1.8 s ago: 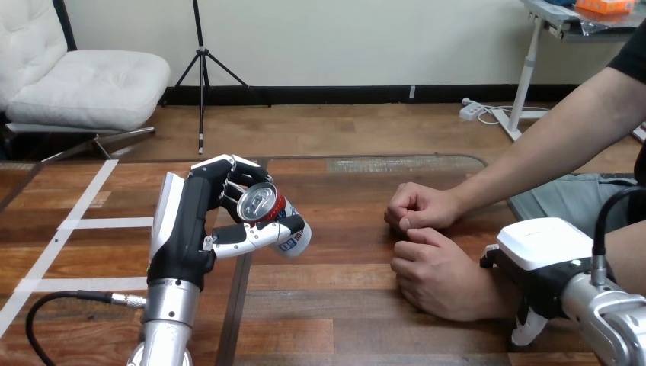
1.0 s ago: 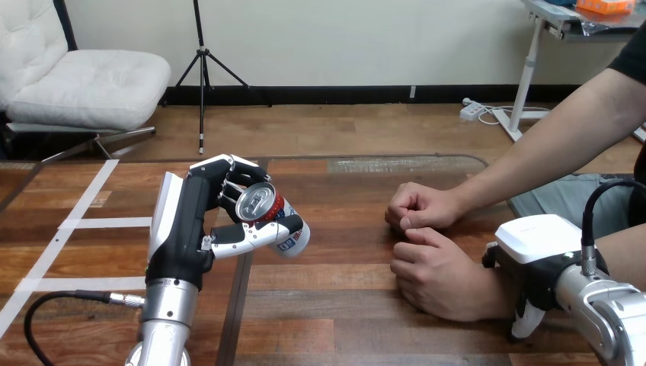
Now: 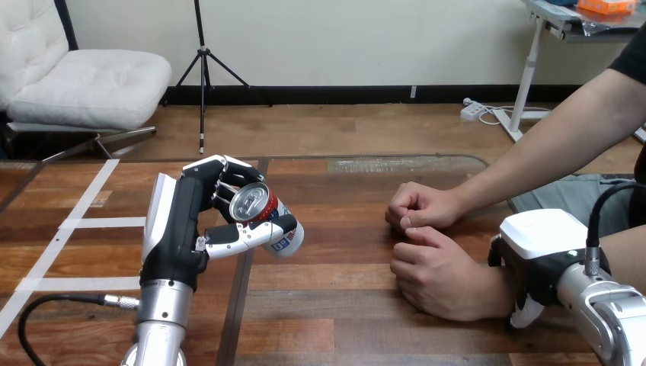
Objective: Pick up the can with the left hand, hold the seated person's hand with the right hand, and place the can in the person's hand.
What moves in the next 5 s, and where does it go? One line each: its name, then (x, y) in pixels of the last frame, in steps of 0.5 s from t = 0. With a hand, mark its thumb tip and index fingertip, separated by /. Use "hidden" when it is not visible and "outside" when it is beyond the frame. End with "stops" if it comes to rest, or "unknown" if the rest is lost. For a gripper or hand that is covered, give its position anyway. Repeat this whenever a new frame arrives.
right robot hand: (513, 326)/(493, 265) (509, 325)/(494, 266) (506, 325)/(493, 267) (506, 324)/(492, 267) (506, 324)/(492, 267) (505, 323)/(492, 267) (504, 322)/(492, 266) (503, 322)/(492, 266) (500, 317)/(489, 263) (490, 310)/(482, 257) (485, 305)/(478, 251)
person's left hand: (406, 232)/(395, 253) (405, 231)/(394, 253) (402, 235)/(392, 254) (402, 235)/(392, 253) (402, 236)/(393, 253) (401, 235)/(392, 253) (400, 235)/(392, 253) (398, 236)/(390, 253) (390, 236)/(376, 257) (378, 235)/(353, 260) (371, 232)/(348, 257)

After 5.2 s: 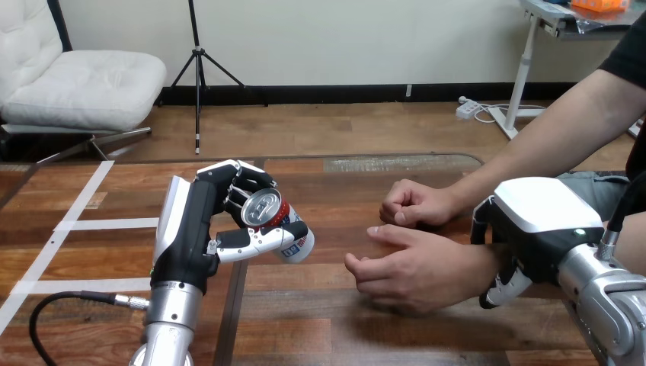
red and white drink can: (278, 225) (280, 225) (281, 226) (283, 227) (287, 229) (298, 230) (315, 220) (331, 209) (337, 205) stops
left robot hand: (306, 227)/(276, 185) (308, 228)/(278, 185) (309, 230)/(280, 186) (311, 230)/(282, 187) (315, 231)/(287, 189) (327, 233)/(299, 190) (344, 224)/(317, 179) (361, 216)/(335, 166) (368, 214)/(342, 164) stops
right robot hand: (483, 303)/(476, 249) (478, 298)/(470, 242) (473, 293)/(465, 236) (471, 289)/(461, 231) (467, 285)/(456, 226) (464, 283)/(452, 223) (461, 281)/(449, 221) (456, 279)/(444, 218) (451, 276)/(439, 215) (448, 274)/(435, 213) (444, 273)/(430, 212)
person's left hand: (368, 232)/(346, 256) (360, 221)/(331, 261) (355, 212)/(319, 265) (352, 204)/(311, 266) (348, 197)/(304, 267) (344, 195)/(301, 270) (343, 194)/(298, 271) (345, 192)/(296, 262) (350, 187)/(302, 237) (348, 186)/(305, 233) (346, 184)/(309, 230)

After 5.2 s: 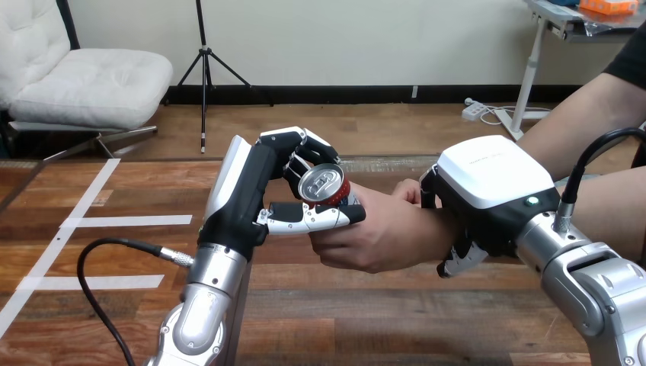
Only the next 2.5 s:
red and white drink can: (333, 201) (335, 202) (338, 206) (343, 214) (347, 217) (348, 210)
left robot hand: (363, 212)/(339, 161) (365, 213)/(340, 161) (368, 219)/(346, 166) (371, 233)/(358, 176) (383, 239)/(367, 149) (399, 243)/(374, 126)
right robot hand: (442, 272)/(428, 211) (442, 273)/(428, 212) (444, 278)/(427, 215) (449, 288)/(422, 216) (453, 289)/(411, 192) (453, 287)/(408, 176)
person's left hand: (345, 184)/(311, 228) (346, 185)/(312, 229) (349, 189)/(315, 232) (353, 199)/(319, 238) (357, 201)/(324, 242) (358, 194)/(325, 237)

